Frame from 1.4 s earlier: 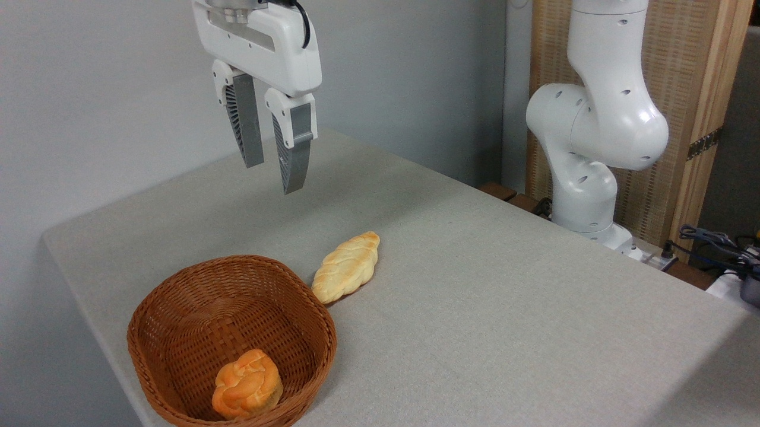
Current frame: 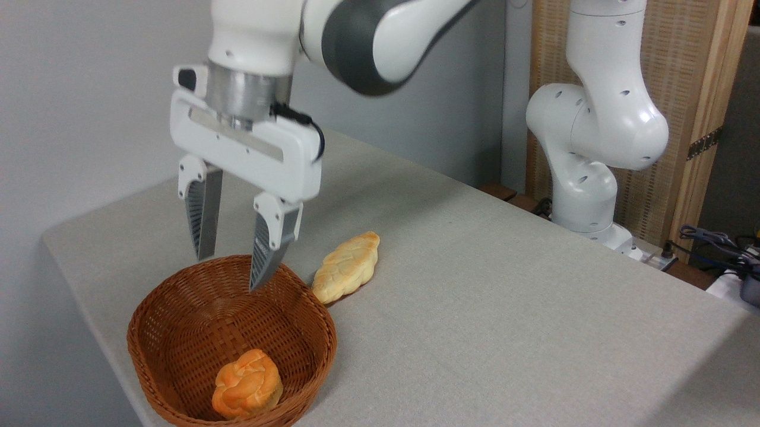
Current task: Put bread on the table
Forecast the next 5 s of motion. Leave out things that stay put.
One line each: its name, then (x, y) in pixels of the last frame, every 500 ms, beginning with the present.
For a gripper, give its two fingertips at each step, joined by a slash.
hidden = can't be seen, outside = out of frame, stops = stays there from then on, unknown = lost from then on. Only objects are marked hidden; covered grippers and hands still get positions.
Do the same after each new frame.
round orange bread roll: (247, 384) (247, 384) (247, 384) (247, 384) (247, 384) (247, 384) (241, 381) (258, 287) (358, 258) (392, 269) (403, 285)
robot gripper: (204, 259)/(253, 291) (213, 318)/(268, 350) (232, 349)/(281, 377) (220, 362)/(266, 393) (223, 373)/(263, 402) (225, 374)/(261, 399) (224, 367)/(251, 387) (244, 272)/(267, 287) (344, 244)/(363, 260) (344, 228)/(367, 248) (313, 210)/(343, 233)

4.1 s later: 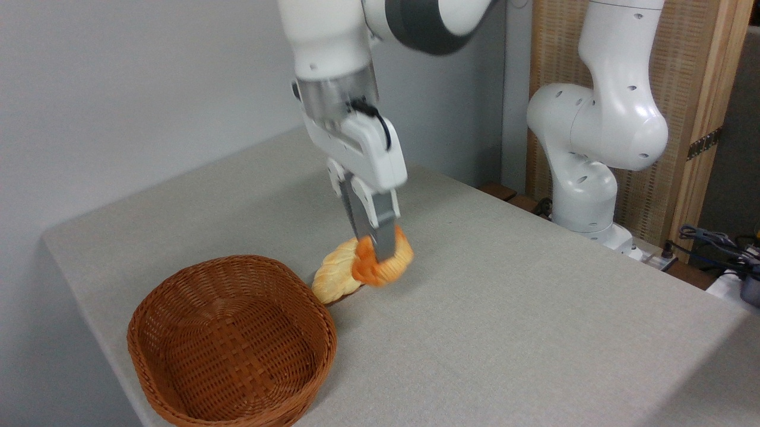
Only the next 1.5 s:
round orange bread roll: (382, 256) (394, 272) (405, 288) (417, 304)
robot gripper: (368, 243)/(386, 260) (338, 225)/(362, 245) (307, 206)/(338, 230) (277, 187)/(315, 215)

